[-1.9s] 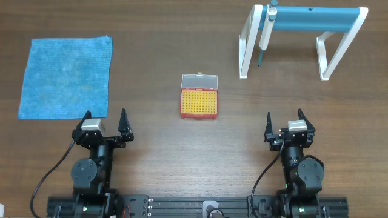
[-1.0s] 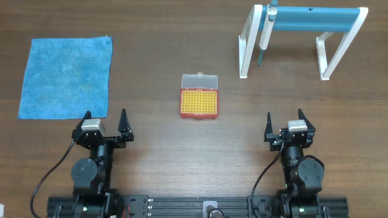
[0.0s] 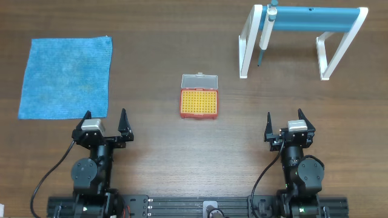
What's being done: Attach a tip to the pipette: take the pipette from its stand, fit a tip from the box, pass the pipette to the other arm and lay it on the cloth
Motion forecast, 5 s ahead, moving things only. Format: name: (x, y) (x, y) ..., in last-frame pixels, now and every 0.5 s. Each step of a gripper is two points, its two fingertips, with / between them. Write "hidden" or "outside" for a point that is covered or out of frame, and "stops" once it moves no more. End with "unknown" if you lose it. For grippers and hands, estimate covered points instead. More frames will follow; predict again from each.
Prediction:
white and blue pipette: (267, 31) (267, 31) (267, 31) (267, 31) (267, 30) (267, 30) (267, 30) (270, 29) (276, 27) (261, 38) (231, 57)
right gripper: (269, 112)/(299, 108) (267, 86)/(297, 83) (265, 61)/(295, 58) (262, 41)/(291, 39) (259, 37)/(287, 34) (258, 34)/(284, 31) (259, 34)/(282, 31) (262, 32)/(281, 30) (267, 28)/(281, 29) (250, 39)/(262, 39) (219, 59)/(231, 57)

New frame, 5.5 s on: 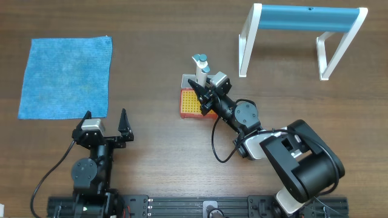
white and blue pipette: (201, 76) (199, 75) (200, 75) (200, 75) (199, 74) (199, 73) (200, 76) (202, 73) (202, 66) (197, 74) (195, 77)
yellow pipette tip: (198, 102) (198, 102) (198, 102) (198, 102) (198, 102) (198, 102) (198, 102) (199, 101) (204, 108) (200, 124) (198, 129)
left gripper: (89, 111)/(124, 108) (89, 111)/(124, 108) (89, 111)/(124, 108) (89, 111)/(124, 108) (89, 111)/(124, 108) (89, 111)/(124, 108) (89, 111)/(124, 108) (89, 111)/(124, 108) (89, 111)/(124, 108) (89, 111)/(124, 108) (99, 109)/(122, 107)
right gripper: (189, 79)/(201, 74) (187, 80)/(200, 74) (187, 80)/(200, 74) (188, 79)/(200, 74) (187, 79)/(199, 73) (187, 79)/(200, 73) (188, 81)/(201, 75) (188, 75)/(202, 71) (188, 76)/(200, 72) (184, 86)/(191, 83) (182, 90)/(188, 88)

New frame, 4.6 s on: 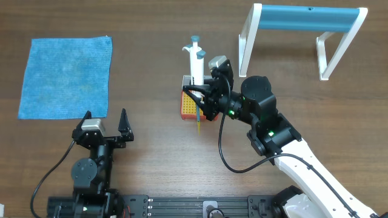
white and blue pipette: (196, 76) (195, 77) (194, 78) (194, 79) (194, 79) (193, 80) (190, 84) (189, 82) (178, 74) (127, 105) (65, 101)
yellow pipette tip: (199, 128) (198, 130) (197, 132) (197, 132) (196, 133) (195, 135) (192, 141) (193, 137) (192, 127) (149, 152) (87, 151)
left gripper: (89, 111)/(124, 108) (102, 109)/(121, 106) (116, 107)/(119, 104) (115, 80)/(114, 76) (153, 63)/(152, 59) (187, 57)/(190, 72) (188, 61)/(195, 73) (189, 63)/(194, 70) (178, 56)/(181, 57) (125, 89)/(129, 94) (58, 84)/(65, 87)
right gripper: (182, 88)/(189, 86) (181, 90)/(188, 88) (180, 92)/(187, 91) (180, 92)/(187, 91) (180, 92)/(187, 91) (179, 94)/(186, 92) (175, 101)/(181, 97) (180, 99)/(186, 94) (206, 88)/(212, 89) (218, 84)/(224, 83) (221, 83)/(226, 82)

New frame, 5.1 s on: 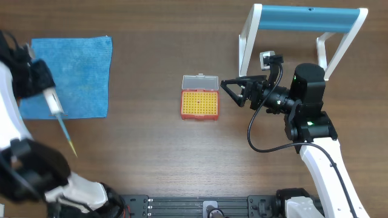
white and blue pipette: (52, 99) (50, 70) (57, 72) (65, 73) (63, 72) stops
yellow pipette tip: (73, 149) hidden hidden hidden hidden hidden (56, 113) hidden (56, 113) hidden (56, 113)
left gripper: (44, 82)/(52, 84) (47, 54)/(55, 54) (55, 55)/(64, 56) (62, 56)/(72, 56) (58, 53)/(72, 54) (54, 51)/(72, 51) (38, 64)/(63, 60) (63, 119)/(89, 112) (81, 141)/(105, 135) (73, 119)/(105, 117) (70, 97)/(112, 98)
right gripper: (221, 83)/(226, 82) (212, 90)/(217, 87) (200, 96)/(206, 93) (201, 94)/(207, 92) (202, 91)/(208, 89) (204, 88)/(210, 87) (245, 94)/(271, 91) (275, 128)/(310, 126) (281, 145)/(319, 141) (280, 149)/(317, 145) (280, 149)/(317, 145)

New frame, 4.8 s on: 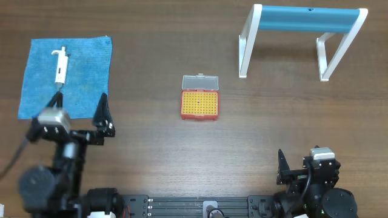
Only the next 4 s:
left gripper: (59, 91)/(104, 93) (83, 103)/(120, 105) (92, 110)/(126, 110) stops
right gripper: (280, 149)/(317, 145) (280, 149)/(317, 145) (280, 149)/(317, 145) (284, 143)/(321, 141) (297, 118)/(335, 122) (271, 110)/(303, 110) stops

